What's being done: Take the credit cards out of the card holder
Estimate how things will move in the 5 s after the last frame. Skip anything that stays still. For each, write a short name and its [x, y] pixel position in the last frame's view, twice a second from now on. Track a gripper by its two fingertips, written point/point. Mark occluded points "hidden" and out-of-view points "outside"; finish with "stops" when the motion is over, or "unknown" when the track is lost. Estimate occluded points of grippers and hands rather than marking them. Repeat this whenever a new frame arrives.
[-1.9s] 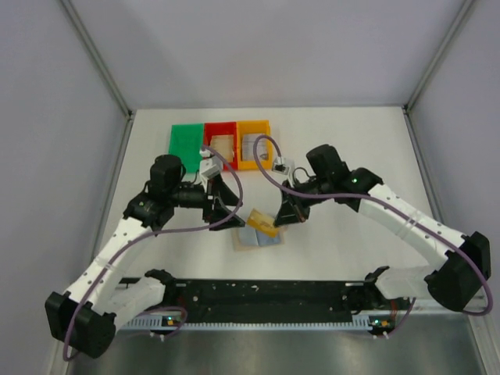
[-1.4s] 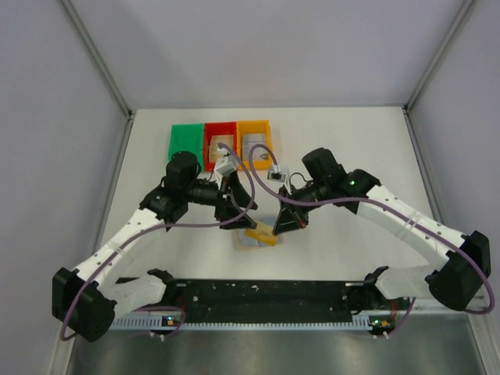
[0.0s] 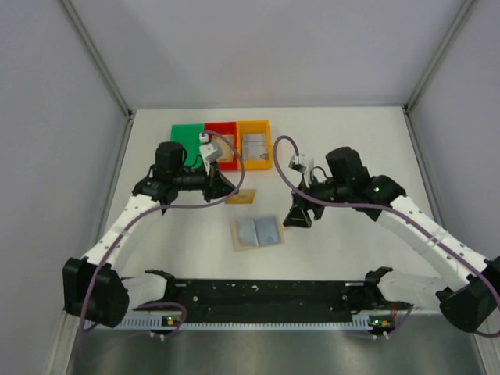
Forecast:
gold credit card: [240, 196] [233, 178] [227, 161] [222, 146] stops
robot's left gripper: [238, 191]/[238, 191] [221, 143]/[221, 143] [220, 136]/[220, 136] [221, 145]/[221, 145] [222, 149]/[225, 151] [210, 140]/[223, 147] [192, 136]/[214, 137] [233, 211]/[250, 211] [249, 233]/[252, 233] [251, 238]/[252, 238] [252, 237]/[253, 237]
robot's right gripper: [284, 223]/[290, 212] [286, 223]/[296, 212] [287, 220]/[297, 209] [287, 219]/[297, 209] [286, 220]/[295, 210] [285, 220]/[295, 210] [285, 216]/[295, 208] [278, 221]/[287, 216] [268, 218]/[274, 216] stops

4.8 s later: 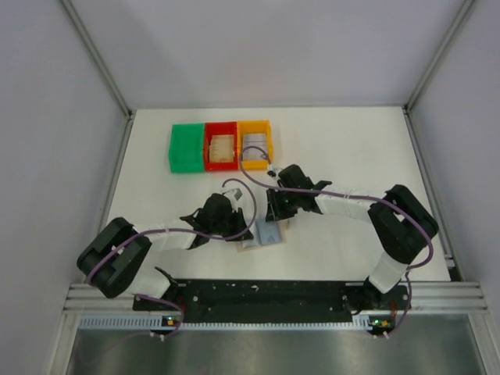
robot's left gripper: [252, 237]/[253, 237] [252, 237]/[253, 237] [253, 237]/[253, 237] [253, 237]/[253, 237] [235, 230]/[246, 228] [221, 223]/[236, 219] [227, 226]/[241, 222] [248, 228]/[260, 222] [254, 231]/[264, 225] [255, 233]/[262, 228] [256, 233]/[262, 229]
robot's right gripper: [267, 220]/[271, 219] [268, 218]/[273, 217] [269, 221]/[272, 220] [266, 223]/[268, 223] [257, 226]/[259, 226] [241, 227]/[244, 226] [242, 220]/[249, 218] [270, 225]/[275, 225] stops

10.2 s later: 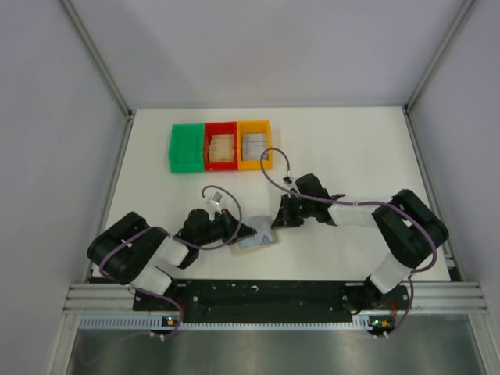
silver credit card: [262, 229] [261, 228] [261, 226] [261, 225] [260, 225] [260, 224] [257, 222] [252, 219] [249, 216] [249, 211] [248, 206]
beige card holder with clear sleeves: [255, 234] [254, 233] [255, 231] [255, 230] [255, 230] [257, 229] [261, 229] [266, 232] stops
robot's left gripper: [256, 231]/[256, 231] [255, 231]/[255, 231] [257, 228]/[257, 228] [257, 227]/[257, 227] [257, 227]/[257, 227] [256, 227]/[256, 227] [255, 225]/[255, 225] [244, 219]/[244, 219] [244, 220]/[244, 220] [244, 212]/[244, 212] [243, 209]/[243, 209]
robot's right gripper: [272, 227]/[272, 227] [269, 224]/[272, 224] [263, 219]/[266, 219] [268, 220]/[272, 220] [265, 220]/[266, 220] [267, 220]/[267, 220] [271, 220]/[271, 220] [275, 223]/[275, 223] [275, 207]/[284, 207] [257, 204]/[263, 204] [252, 205]/[255, 205]

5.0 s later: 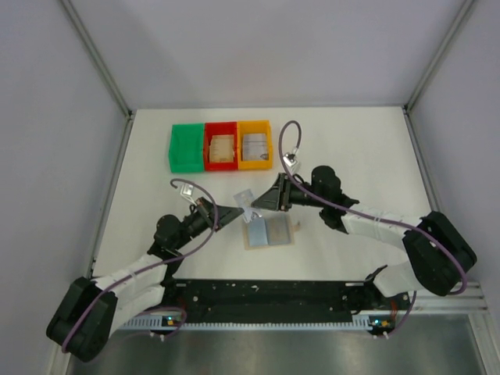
silver credit card: [248, 205] [246, 200] [245, 198] [258, 168] [259, 164] [260, 160] [266, 171] [270, 178] [266, 180] [266, 179] [264, 167]
robot's left gripper: [242, 209]/[242, 209] [240, 204]/[240, 204] [239, 202]/[239, 201] [220, 205]/[231, 205] [190, 210]/[210, 211] [189, 215]/[211, 217] [229, 183]/[244, 194] [250, 163]/[255, 181] [259, 166]/[260, 175] [262, 171]/[262, 175] [261, 173]/[261, 173]
robot's right gripper: [252, 204]/[255, 204] [251, 204]/[252, 204] [251, 204]/[251, 204] [265, 176]/[265, 176] [273, 151]/[273, 151] [269, 152]/[269, 152] [276, 174]/[276, 174] [280, 180]/[280, 180] [277, 183]/[277, 183] [276, 183]/[276, 183] [278, 193]/[278, 175]

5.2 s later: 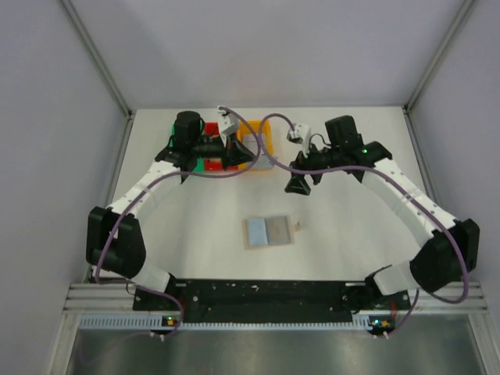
silver credit card: [262, 161] [258, 148] stops
robot's left gripper: [256, 158]/[256, 158] [252, 141]/[252, 141] [253, 142]/[253, 142] [253, 146]/[253, 146] [251, 144]/[256, 147] [237, 138]/[254, 146] [227, 141]/[246, 145] [231, 224]/[248, 223] [236, 224]/[251, 222] [250, 227]/[256, 226] [255, 231]/[260, 230]
robot's right gripper: [286, 189]/[294, 171] [303, 200]/[317, 184] [304, 201]/[319, 185] [304, 202]/[319, 185] [303, 203]/[317, 186] [301, 204]/[317, 185] [291, 205]/[306, 194] [274, 217]/[292, 208] [275, 218]/[291, 212] [276, 216]/[286, 213] [275, 218]/[282, 216]

